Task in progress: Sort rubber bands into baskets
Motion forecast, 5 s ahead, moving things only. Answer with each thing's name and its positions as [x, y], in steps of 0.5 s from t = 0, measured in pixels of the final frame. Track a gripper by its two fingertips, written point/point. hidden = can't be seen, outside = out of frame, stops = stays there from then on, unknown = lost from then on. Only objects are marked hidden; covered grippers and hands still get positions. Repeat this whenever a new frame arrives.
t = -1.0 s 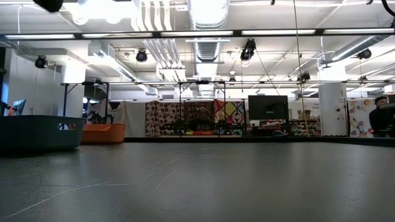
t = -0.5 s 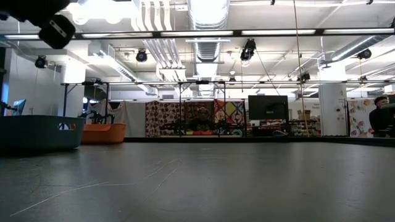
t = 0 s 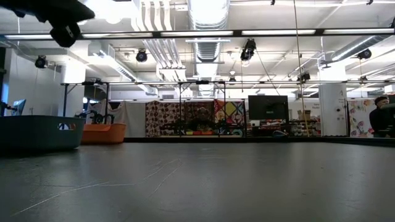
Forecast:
left gripper: [94, 14]/[94, 17] [97, 1]/[97, 5] [99, 15]/[100, 19] [94, 22]/[94, 26] [88, 30]/[88, 34] [84, 46]/[84, 51] [83, 55]/[82, 59] [85, 56]/[84, 60] [87, 54]/[86, 59] stops
right gripper: outside outside [262, 2]/[264, 0] [300, 2]/[301, 0] [332, 3]/[333, 1] [325, 13]/[327, 10] [322, 25]/[324, 20] [321, 30]/[323, 26] [321, 31]/[323, 27] [320, 33]/[322, 28] [314, 38]/[317, 33]

